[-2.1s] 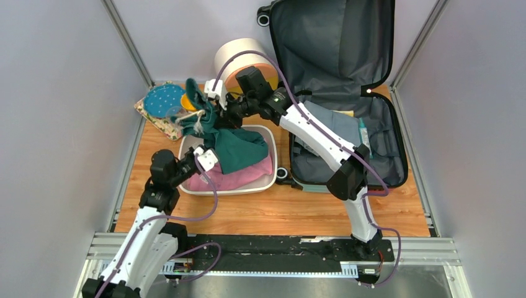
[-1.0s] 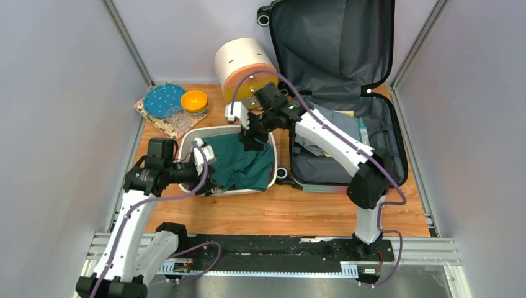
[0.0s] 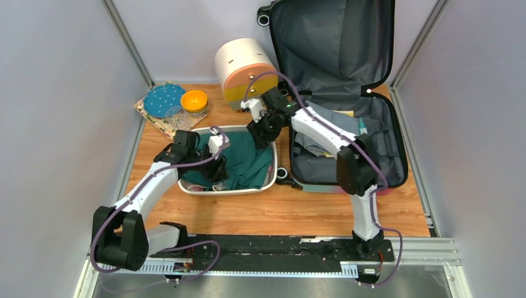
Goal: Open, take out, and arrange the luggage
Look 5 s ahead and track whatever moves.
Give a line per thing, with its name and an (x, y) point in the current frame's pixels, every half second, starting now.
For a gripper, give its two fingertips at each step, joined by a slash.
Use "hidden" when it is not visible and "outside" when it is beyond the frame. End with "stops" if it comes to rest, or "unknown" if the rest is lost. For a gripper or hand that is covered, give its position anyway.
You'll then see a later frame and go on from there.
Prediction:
grey-blue cloth: (329, 130) (329, 130) (329, 130) (329, 130) (331, 131) (335, 129) (318, 133) (288, 144) (260, 151) (238, 153) (238, 153)
robot's left gripper: (222, 168)/(229, 177) (217, 145)/(228, 155) (216, 143)/(227, 153) (216, 146)/(227, 156) (216, 146)/(227, 156) (215, 145)/(227, 155) (202, 144)/(216, 148) (193, 140)/(208, 140) (184, 142)/(198, 139) (183, 141)/(197, 138) (192, 152)/(205, 149)
robot's right gripper: (258, 147)/(265, 140) (306, 112)/(321, 109) (301, 128)/(318, 127) (297, 130)/(315, 130) (305, 130)/(313, 129) (326, 116)/(326, 116) (314, 115)/(314, 115) (270, 139)/(271, 139) (229, 141)/(229, 140) (213, 155)/(214, 155) (220, 137)/(235, 134)

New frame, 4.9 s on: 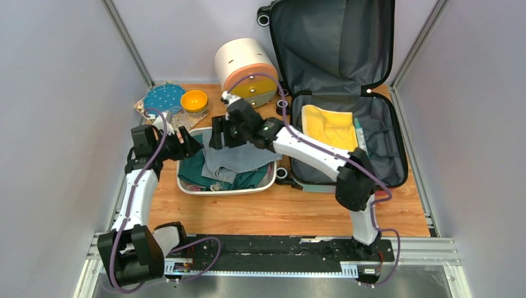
robot's left gripper: (190, 148)/(203, 145) (203, 160)/(215, 158) (208, 169)/(215, 168) (199, 156)/(199, 156) (188, 167)/(204, 166) (187, 143)/(202, 145) (196, 142)/(210, 147) (243, 126)/(255, 138) (299, 104)/(313, 115) (297, 103)/(312, 113) (295, 100)/(306, 115)
robot's right gripper: (212, 143)/(227, 141) (264, 136)/(280, 133) (268, 155)/(276, 153) (263, 160)/(263, 160) (265, 156)/(280, 154) (325, 119)/(340, 119) (344, 119)/(357, 119) (340, 111)/(352, 112) (346, 115)/(360, 118) (343, 119)/(344, 119) (339, 118)/(339, 118)

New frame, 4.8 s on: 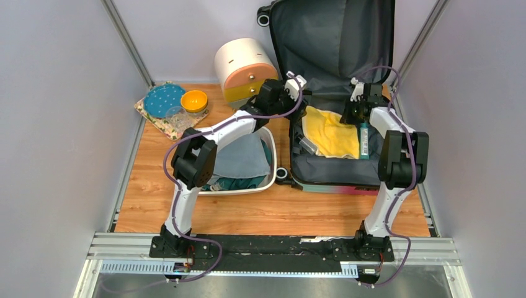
yellow towel: (330, 133) (328, 136) (330, 143) (334, 144) (337, 144) (332, 133) (298, 134) (261, 147) (239, 155) (231, 156) (231, 157)
robot's left gripper: (294, 101)/(307, 114) (301, 113)/(306, 131) (313, 113)/(311, 135) (313, 123)/(308, 143) (315, 119)/(312, 137) (318, 129)/(318, 129) (290, 141)/(290, 141) (239, 164)/(239, 164) (213, 165)/(213, 165) (196, 169)/(213, 167) (192, 136)/(209, 145)
robot's right gripper: (341, 121)/(341, 121) (334, 134)/(334, 134) (335, 148)/(335, 148) (337, 142)/(337, 142) (338, 141)/(338, 141) (353, 109)/(353, 109) (305, 91)/(305, 91) (253, 119)/(253, 119) (222, 120)/(222, 120) (223, 119)/(233, 104) (293, 94)/(310, 80)

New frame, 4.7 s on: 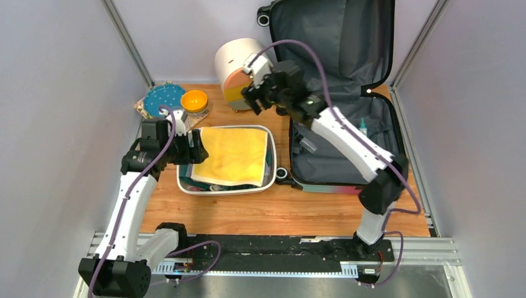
dark green garment: (226, 162) (226, 162) (214, 164) (184, 169) (171, 172) (162, 174) stops
grey-blue cloth: (229, 156) (229, 156) (216, 158) (183, 166) (171, 169) (165, 171) stops
yellow towel: (231, 156) (231, 157) (217, 160) (183, 167) (170, 170) (165, 172) stops
white plastic basket: (227, 160) (227, 160) (215, 162) (184, 168) (171, 171) (163, 173) stops
robot's left gripper: (189, 155)/(207, 154) (212, 134)/(224, 146) (223, 160)/(229, 175) (180, 169)/(189, 183) (160, 172)/(165, 188) (162, 123)/(172, 138) (224, 104)/(233, 107) (238, 104)/(251, 105) (218, 60)/(230, 74) (228, 64)/(236, 79) (234, 82)/(238, 96)
robot's right gripper: (247, 101)/(260, 86) (312, 116)/(328, 104) (331, 134)/(348, 124) (335, 142)/(352, 133) (334, 145)/(351, 135) (334, 138)/(351, 129) (333, 133)/(349, 125) (337, 131)/(354, 124) stops

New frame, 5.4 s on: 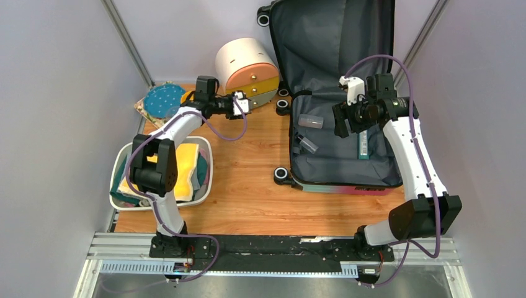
orange drawer: (251, 75) (251, 75) (251, 75) (249, 74) (249, 74) (249, 74) (249, 72) (249, 75) (248, 82) (249, 85) (249, 86)
robot's left gripper: (250, 101)/(251, 113) (255, 102)/(254, 114) (259, 101)/(259, 106) (251, 108)/(251, 108) (242, 107)/(242, 114) (248, 71)/(250, 77) (253, 70)/(254, 79) (253, 73)/(254, 77) (254, 91)/(254, 95) (255, 94)/(255, 110) (253, 115)/(254, 133)
robot's right gripper: (336, 133)/(353, 126) (338, 136)/(354, 129) (339, 136)/(356, 129) (340, 136)/(356, 129) (340, 136)/(356, 129) (338, 136)/(355, 130) (338, 136)/(355, 130) (339, 135)/(355, 130) (338, 135)/(354, 129) (336, 129)/(351, 124) (327, 127)/(339, 122)

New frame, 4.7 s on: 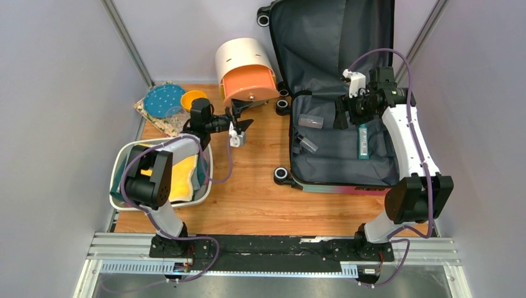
orange drawer: (249, 86) (249, 86) (249, 86) (249, 86) (249, 86) (249, 86) (250, 87) (250, 86) (248, 80) (246, 74) (245, 71)
clear bottle with black cap: (307, 143) (307, 143) (307, 143) (307, 136) hidden hidden hidden (246, 87) hidden hidden hidden
robot's left gripper: (254, 104)/(254, 121) (248, 119)/(252, 137) (228, 115)/(237, 127) (223, 114)/(233, 122) (209, 114)/(221, 119) (203, 116)/(215, 121) (204, 111)/(217, 116) (235, 105)/(239, 108) (245, 84)/(253, 86) (246, 67)/(256, 71) (246, 94)/(252, 109)
robot's right gripper: (335, 126)/(350, 121) (313, 138)/(322, 133) (307, 151)/(315, 146) (312, 144)/(317, 140) (289, 63)/(295, 55) (262, 70)/(265, 62) (259, 73)/(264, 58) (279, 64)/(293, 44) (319, 78)/(341, 62) (327, 87)/(350, 73) (329, 92)/(352, 78)

